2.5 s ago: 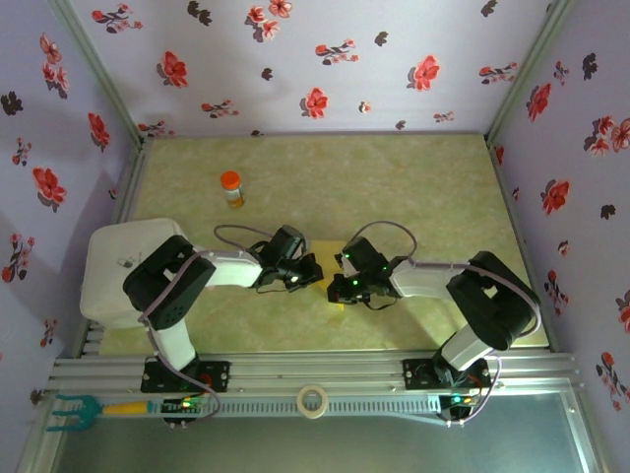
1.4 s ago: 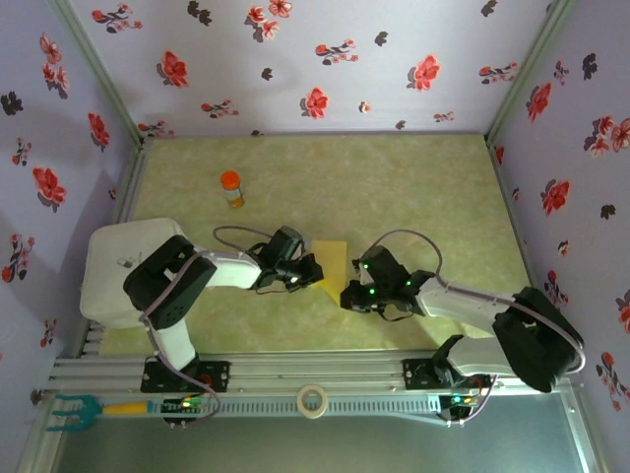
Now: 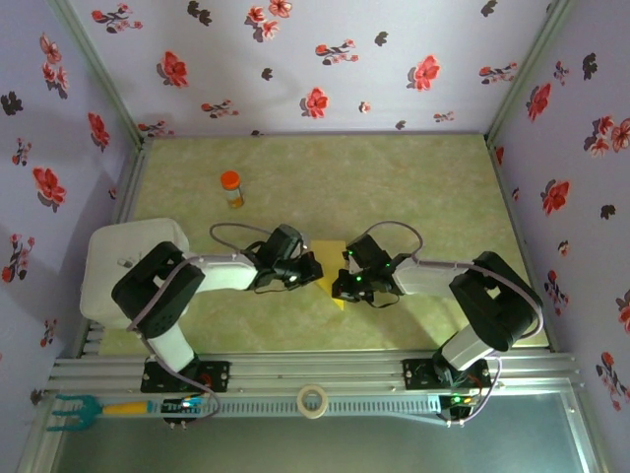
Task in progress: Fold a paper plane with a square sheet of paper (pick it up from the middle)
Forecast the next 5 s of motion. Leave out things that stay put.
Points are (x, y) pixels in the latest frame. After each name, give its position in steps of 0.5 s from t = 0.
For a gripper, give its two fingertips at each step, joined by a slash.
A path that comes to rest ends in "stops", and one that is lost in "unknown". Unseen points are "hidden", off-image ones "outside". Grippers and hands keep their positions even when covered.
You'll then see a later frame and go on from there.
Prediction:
robot's left gripper: (323, 275)/(323, 275) (329, 283)/(329, 283) (316, 274)/(316, 274) (306, 267)/(307, 267) (305, 261)/(305, 261) (322, 280)/(323, 279) stops

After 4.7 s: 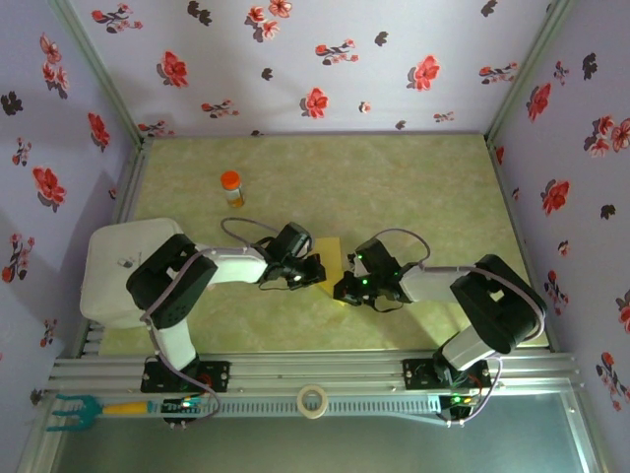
robot's left gripper: (325, 279)/(325, 279) (322, 276)/(322, 276) (309, 267)/(309, 266) (298, 260)/(298, 260) (300, 260)/(307, 256) (301, 261)/(310, 256) (305, 262)/(314, 255) (314, 256)/(317, 254) (316, 258)/(316, 257) stops
robot's right gripper: (334, 297)/(335, 297) (335, 297)/(335, 297) (335, 297)/(336, 297) (343, 293)/(345, 294) (346, 274)/(357, 276) (343, 272)/(346, 273) (346, 272)/(348, 272) (344, 270)/(351, 272) (364, 268)/(376, 270) (355, 275)/(368, 271) (342, 291)/(355, 282)

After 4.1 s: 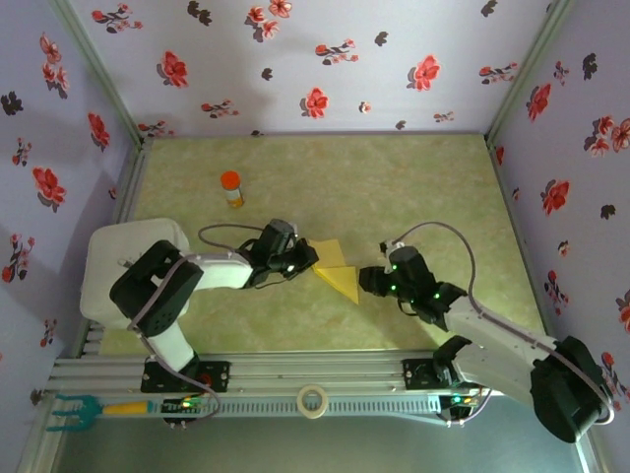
robot's left gripper: (318, 258)/(318, 258) (315, 259)/(317, 258) (315, 261)/(319, 259) (316, 261)/(319, 259) (317, 261)/(319, 260) (316, 261)/(318, 259) (314, 262)/(320, 258) (315, 257)/(315, 257) (313, 258)/(316, 256) (303, 252)/(311, 247) (302, 254)/(309, 249)
robot's right gripper: (362, 273)/(374, 272) (352, 276)/(366, 271) (341, 295)/(352, 285) (336, 294)/(346, 283) (337, 289)/(344, 281) (338, 287)/(342, 283) (339, 285)/(340, 284) (340, 289)/(344, 286) (342, 288)/(342, 287) (339, 286)/(339, 286) (335, 285)/(335, 285)

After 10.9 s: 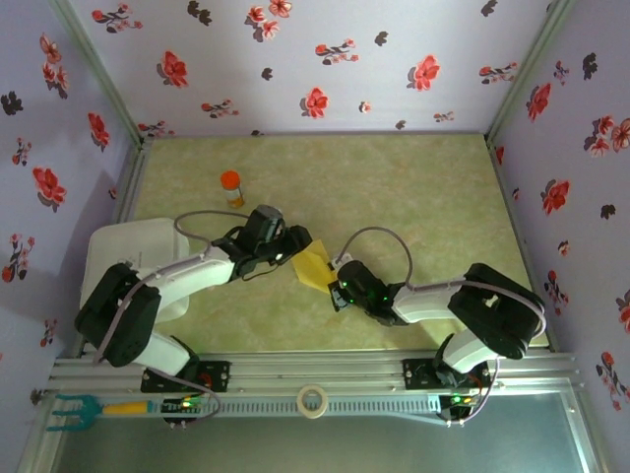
robot's left gripper: (297, 248)/(309, 239) (307, 251)/(307, 250) (314, 256)/(314, 256) (312, 260)/(313, 260) stops

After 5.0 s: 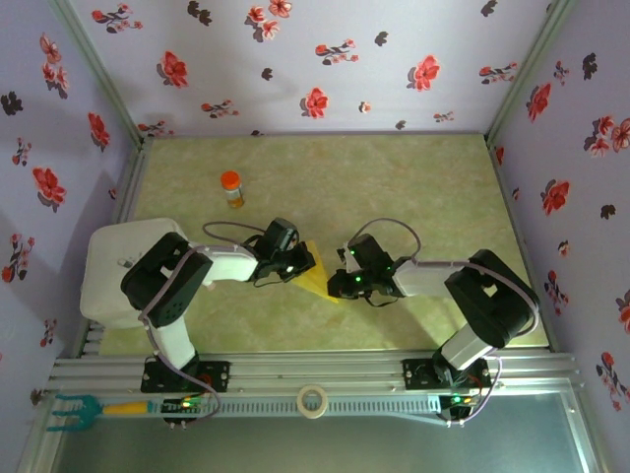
robot's right gripper: (329, 291)/(331, 291) (332, 293)/(335, 294) (331, 295)/(334, 295) (334, 296)/(335, 296) (337, 298)/(338, 298) (341, 292)/(345, 293) (321, 287)/(321, 287) (321, 289)/(321, 289) (322, 287)/(323, 287) (322, 292)/(322, 292) (324, 292)/(325, 292)

